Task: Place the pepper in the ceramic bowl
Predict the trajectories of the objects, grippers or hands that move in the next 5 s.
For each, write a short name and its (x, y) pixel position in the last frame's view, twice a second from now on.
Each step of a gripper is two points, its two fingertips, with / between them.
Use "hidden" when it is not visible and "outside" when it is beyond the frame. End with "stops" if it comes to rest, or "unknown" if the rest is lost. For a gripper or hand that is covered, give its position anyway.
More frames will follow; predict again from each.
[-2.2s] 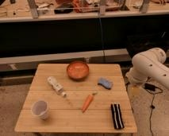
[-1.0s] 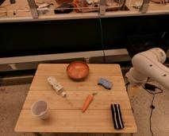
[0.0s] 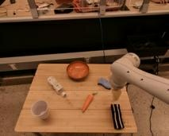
robot's right gripper: (113, 100)/(108, 82) (109, 101)/(102, 83) (105, 102)/(97, 85) (102, 103)/(92, 87) (100, 104)/(90, 89) (99, 105)/(88, 90) (98, 105)/(86, 92) (97, 106)/(84, 93) (96, 107)/(83, 95) (96, 108)/(82, 96) (96, 108)/(82, 97)

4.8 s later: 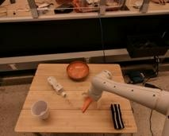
orange carrot-shaped pepper: (88, 102) (88, 102) (88, 102) (88, 102) (88, 97) (88, 92) (87, 87) (86, 83) (85, 80) (84, 77) (83, 77)
robot's right gripper: (96, 108)/(82, 97) (95, 109)/(82, 97) (94, 108)/(83, 98) (91, 104)/(87, 100) (90, 96)/(89, 96) (90, 92)/(89, 91) (89, 86)/(88, 86) (87, 82)/(87, 82) (85, 79)/(84, 78) (85, 77)/(84, 77) (85, 76)/(84, 75)

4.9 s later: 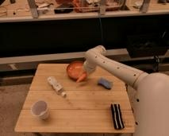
orange carrot-shaped pepper: (83, 77) (83, 76) (83, 75) (83, 75) (83, 74) (83, 74) (83, 73) (83, 73) stops
robot's right gripper: (85, 76)/(84, 76) (85, 76)/(84, 75) (85, 75)/(84, 74) (85, 74)/(84, 73) (85, 74)/(84, 73) (85, 73)/(84, 72) (85, 73)/(84, 72) (85, 72)/(84, 71) stops

